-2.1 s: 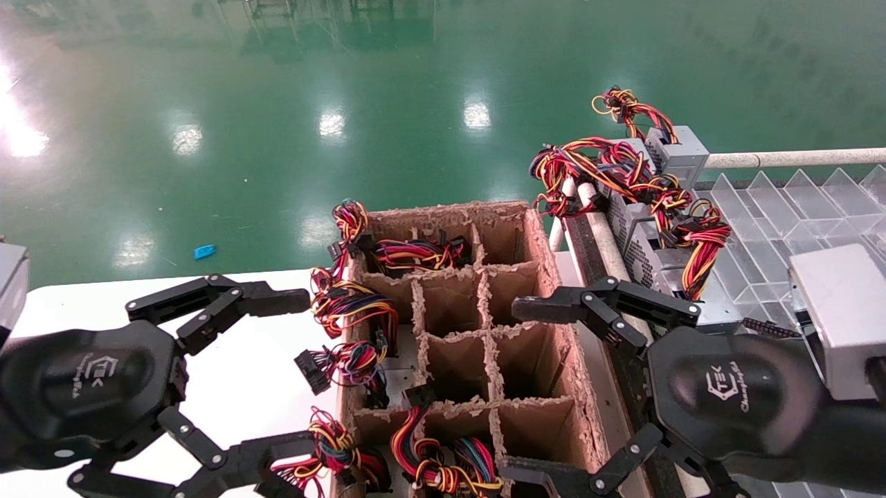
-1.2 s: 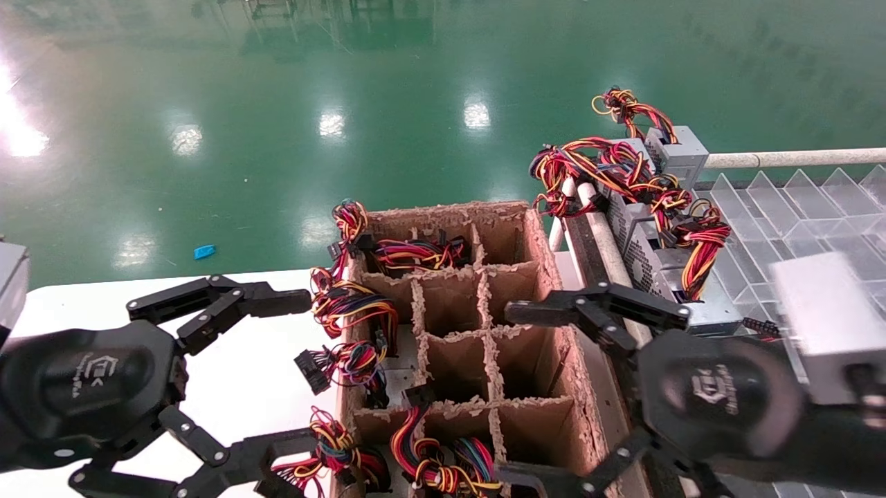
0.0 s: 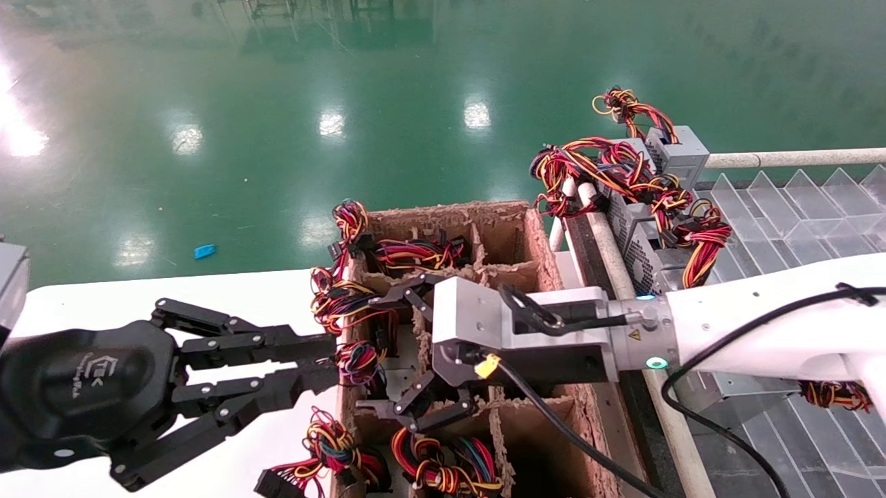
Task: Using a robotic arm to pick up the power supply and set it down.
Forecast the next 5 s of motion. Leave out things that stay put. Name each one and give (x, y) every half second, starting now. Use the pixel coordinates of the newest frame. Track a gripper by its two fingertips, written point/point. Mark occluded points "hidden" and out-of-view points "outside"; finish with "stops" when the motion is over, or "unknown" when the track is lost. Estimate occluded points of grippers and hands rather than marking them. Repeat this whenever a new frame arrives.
grey power supply with cables: (389, 393) (389, 393) (389, 395) (388, 387) (399, 335) (457, 242) (570, 133) (681, 69) (744, 105) (752, 164) (725, 185)
robot's right gripper: (384, 418)/(390, 337) (373, 411)/(379, 346) (366, 396)/(369, 361) (370, 372)/(371, 356) (392, 270)/(393, 253) (464, 137)/(463, 117) outside outside outside (813, 78)/(815, 63) (765, 104)/(767, 91)

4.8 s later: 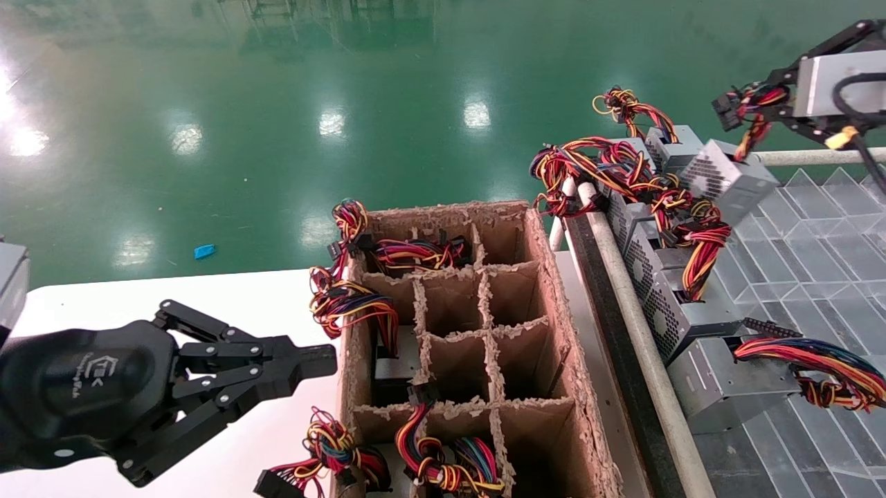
grey power supply with cables: (725, 187) (725, 183) (720, 184) (709, 189) (698, 193) (689, 196) stops
robot's right gripper: (777, 101)/(779, 88) (762, 106)/(764, 93) (770, 110)/(771, 98) (728, 123)/(728, 111) (702, 125)/(702, 114) (708, 133)/(708, 122) (705, 134)/(706, 118) (686, 126)/(693, 87) (671, 125)/(692, 60) (612, 189)/(635, 119) (568, 259)/(589, 186)

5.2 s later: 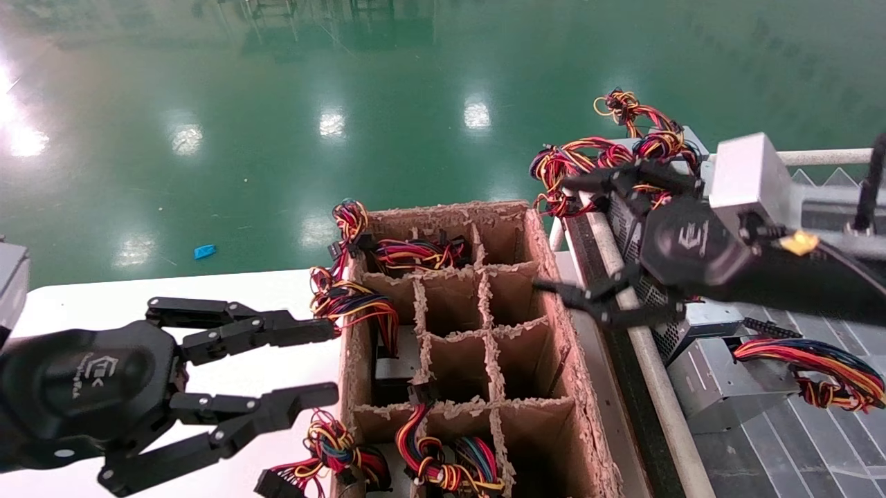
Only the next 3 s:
robot's left gripper: (337, 382)/(335, 344) (328, 414)/(324, 320) (316, 437)/(312, 306) stops
robot's right gripper: (555, 292)/(574, 214) (535, 405)/(545, 301) (539, 497)/(538, 361) (538, 483)/(538, 352) (537, 478)/(539, 349) stops

